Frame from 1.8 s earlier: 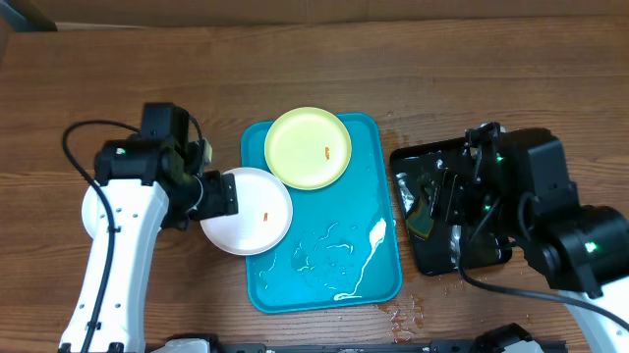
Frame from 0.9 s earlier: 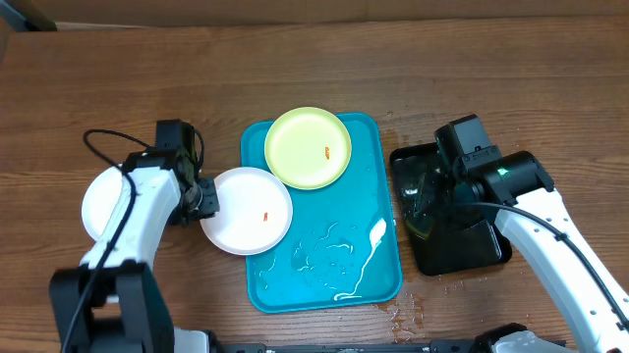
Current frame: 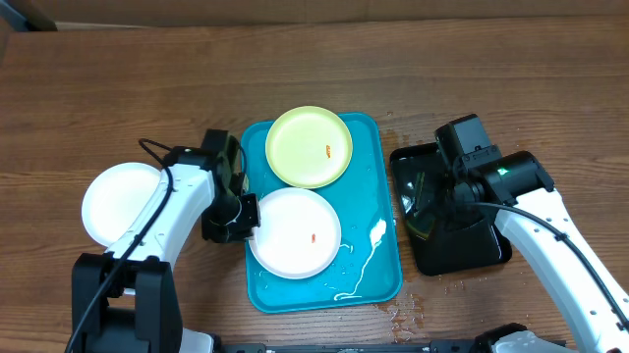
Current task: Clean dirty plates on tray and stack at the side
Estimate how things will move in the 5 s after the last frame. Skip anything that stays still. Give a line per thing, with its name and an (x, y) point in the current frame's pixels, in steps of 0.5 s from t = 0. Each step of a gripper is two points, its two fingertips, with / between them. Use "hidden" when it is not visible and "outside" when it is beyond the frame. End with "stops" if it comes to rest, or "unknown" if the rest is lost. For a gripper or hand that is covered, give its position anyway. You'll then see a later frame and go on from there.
green and yellow sponge: (423, 215) (423, 215) (422, 216) (430, 213) (430, 217) (440, 223) (439, 223) (419, 205) (385, 200) (352, 216) (312, 234)
robot's left gripper: (245, 239)/(250, 238) (238, 240)/(260, 235) (255, 229)/(275, 227) (250, 221)/(276, 221) (247, 221)/(276, 222) (247, 221)/(277, 222) (243, 221)/(276, 222) (237, 220)/(269, 221) (246, 229)/(256, 228) (258, 233)/(258, 233) (264, 232)/(264, 232)
robot's right gripper: (416, 201)/(443, 209) (422, 201)/(446, 209) (428, 213)/(429, 214) (433, 193)/(453, 197) (435, 220)/(437, 221) (435, 206)/(459, 212) (443, 223)/(449, 224) (447, 200)/(447, 200) (382, 207)/(382, 207) (357, 217)/(357, 217) (315, 235)/(315, 235)

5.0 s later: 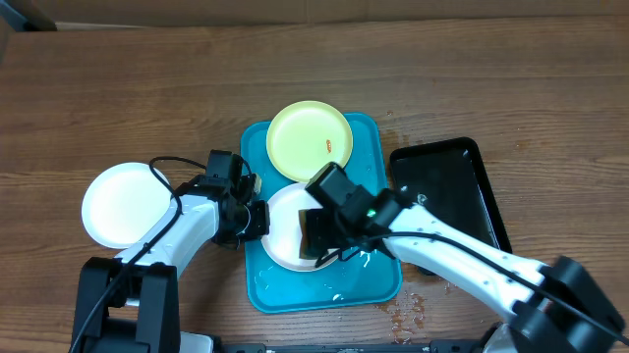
white plate: (304, 227) (304, 227) (303, 226) (303, 226) (303, 226) (298, 233) (325, 213) (394, 174) (432, 165) (434, 145) (435, 139)
green and yellow sponge: (312, 234) (306, 235) (329, 223) (353, 210) (426, 179) (429, 198) (431, 209) (431, 209) (431, 209) hidden hidden
robot's left gripper: (264, 232)/(264, 232) (264, 232)/(264, 231) (262, 232)/(262, 232) (261, 235)/(261, 235) (260, 236)/(260, 236) (255, 244)/(256, 244) (263, 218)/(263, 218) (355, 156)/(355, 156) (384, 156)/(384, 156) (395, 130)/(395, 130) (411, 122)/(412, 122)
robot's right gripper: (315, 235)/(315, 235) (312, 237)/(312, 237) (343, 231)/(343, 231) (360, 214)/(360, 214) (432, 177)/(432, 177) (431, 200)/(447, 206) (457, 157)/(485, 172) (483, 166)/(508, 186) (481, 172)/(507, 192) stops

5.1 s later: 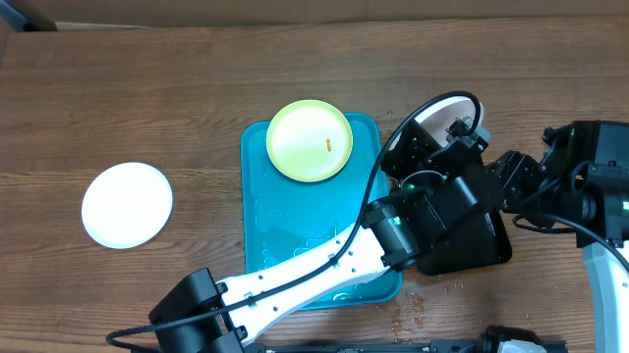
white plate: (434, 138) (433, 138) (359, 143) (219, 160) (122, 184) (128, 198) stops
yellow-green plate: (310, 140) (310, 140) (310, 140) (310, 140) (310, 140) (310, 140) (310, 140) (310, 140) (308, 166) (307, 198) (308, 205)
robot's left gripper: (411, 121)/(411, 121) (408, 120)/(408, 120) (371, 142)/(372, 142) (162, 175)/(162, 175) (72, 244)/(72, 244) (86, 255)/(99, 227) (179, 156)/(208, 146) (252, 145)/(278, 144) (275, 155)/(275, 155) (263, 196)/(264, 196) (246, 203)/(266, 200)
robot's right gripper: (481, 174)/(507, 193) (481, 175)/(507, 194) (480, 178)/(506, 197) (480, 177)/(506, 196) (480, 177)/(506, 195) (480, 176)/(506, 195) (479, 176)/(507, 195) (476, 183)/(506, 201) (476, 186)/(506, 205) (475, 187)/(505, 203) (451, 201)/(476, 212)

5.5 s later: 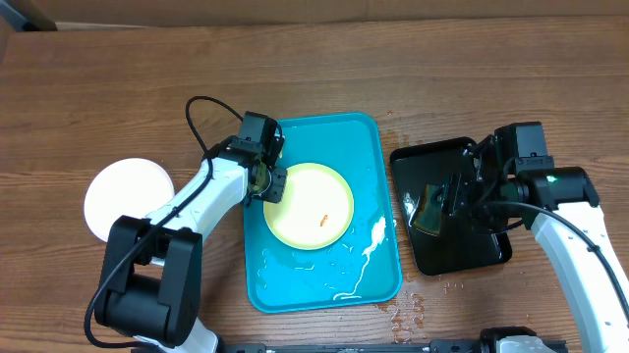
yellow-green plate: (309, 206) (316, 222) (313, 220) stops
green and yellow sponge: (431, 209) (431, 209) (431, 209) (429, 214) (440, 223) (441, 221) (442, 211) (442, 205) (441, 198) (440, 192) (386, 194)
robot's left gripper: (261, 185)/(277, 189) (273, 217)/(273, 217) (269, 226)/(284, 224) (269, 199)/(290, 199) (264, 203)/(288, 205) (263, 203)/(288, 205) (263, 205)/(288, 207) (259, 205)/(288, 208) (255, 205)/(285, 207) (261, 211)/(277, 211) (275, 217)/(275, 217)
robot's right gripper: (433, 201)/(459, 210) (433, 198)/(459, 208) (430, 200)/(451, 208) (434, 212)/(436, 212) (442, 203)/(465, 212) (442, 225)/(446, 226) (436, 194)/(459, 201) (439, 196)/(453, 200) (445, 213)/(445, 213) (449, 201)/(449, 201) (392, 198)/(392, 198)

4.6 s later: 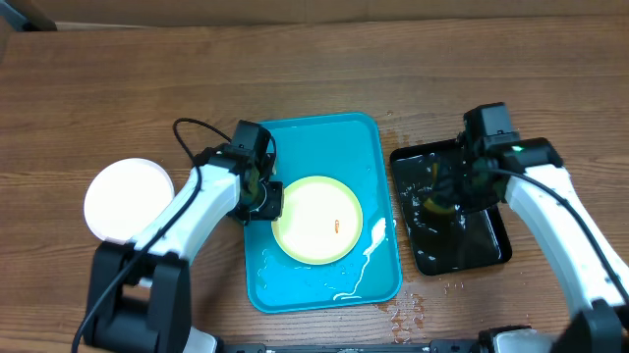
yellow-green plate: (316, 220) (317, 216) (321, 211) (322, 212) (324, 214) (324, 215) (323, 218) (333, 194) (391, 164) (421, 150) (415, 152)
green and yellow sponge: (439, 190) (372, 195) (333, 208) (344, 206) (355, 205) (368, 194) (427, 193) (439, 209) (438, 214) hidden hidden
robot's left gripper: (264, 213)/(276, 213) (275, 216)/(276, 216) (280, 211)/(281, 211) (280, 212)/(280, 212) (282, 215)/(283, 215) (281, 217)/(281, 217) (281, 220)/(281, 220) (286, 190)/(286, 190) (349, 150)/(350, 150) (384, 138)/(384, 138) (387, 135)/(388, 135)
robot's right gripper: (444, 193)/(444, 193) (376, 201)/(376, 201) (337, 213)/(337, 213) (350, 224)/(350, 224) (371, 223)/(371, 223) (379, 195)/(379, 195) (443, 183)/(443, 183) (435, 201)/(457, 212) (491, 171)/(513, 194) stops

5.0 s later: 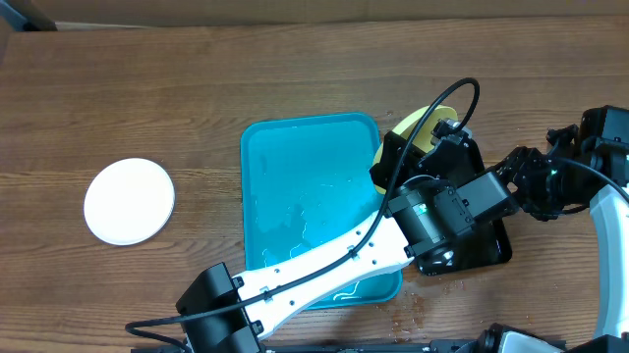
yellow-green plate: (415, 152) (414, 154) (373, 150) (268, 164) (137, 192) (116, 198) (123, 199) (130, 200) stops
robot's left gripper: (387, 135)/(388, 135) (388, 135)/(388, 135) (359, 144)/(359, 144) (157, 160)/(157, 160) (78, 225)/(78, 225) (88, 231)/(103, 206) (118, 172)/(144, 159) (137, 233)/(205, 233) (166, 219)/(227, 234) stops
robot's right gripper: (488, 175)/(510, 196) (488, 175)/(510, 197) (487, 179)/(510, 200) (486, 180)/(509, 201) (486, 180)/(509, 201) (478, 176)/(506, 200) (439, 208)/(480, 210) (423, 232)/(464, 220) (425, 253)/(467, 244) (434, 203)/(484, 177) (431, 217)/(482, 189)

